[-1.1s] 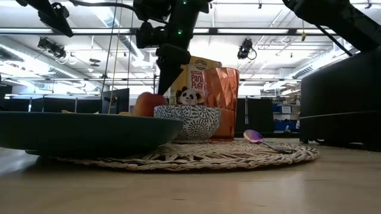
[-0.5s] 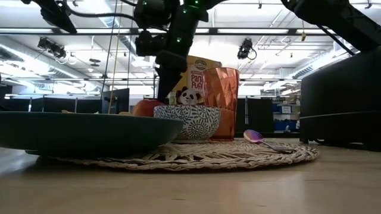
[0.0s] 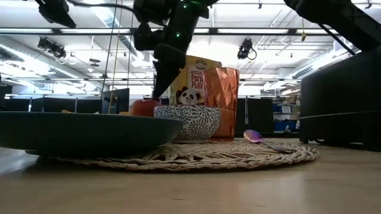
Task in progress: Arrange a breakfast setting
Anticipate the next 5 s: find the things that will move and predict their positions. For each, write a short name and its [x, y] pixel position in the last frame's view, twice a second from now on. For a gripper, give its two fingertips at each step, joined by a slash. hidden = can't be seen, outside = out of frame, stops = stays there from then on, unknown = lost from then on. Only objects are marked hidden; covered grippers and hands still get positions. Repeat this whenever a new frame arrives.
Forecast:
robot's left gripper: [75, 28]/[59, 8] [81, 21]/outside [95, 31]/[78, 12] [110, 33]/[99, 20] [113, 34]/[113, 34] [111, 33]/[111, 33] [105, 39]/[104, 39] [102, 43]/[102, 43] [104, 56]/[104, 56] stops
robot's right gripper: [156, 98]/[156, 98] [151, 76]/[152, 77] [144, 2]/[145, 7] outside outside outside/[270, 2] [297, 1]/[297, 1] [310, 3]/[310, 3] [314, 5]/[314, 5] [313, 10]/[313, 10] [302, 35]/[302, 35]

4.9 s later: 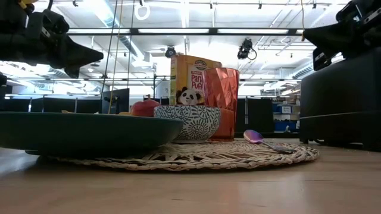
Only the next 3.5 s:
robot's right gripper: [302, 33]/[302, 33] [301, 48]/[301, 49] stops

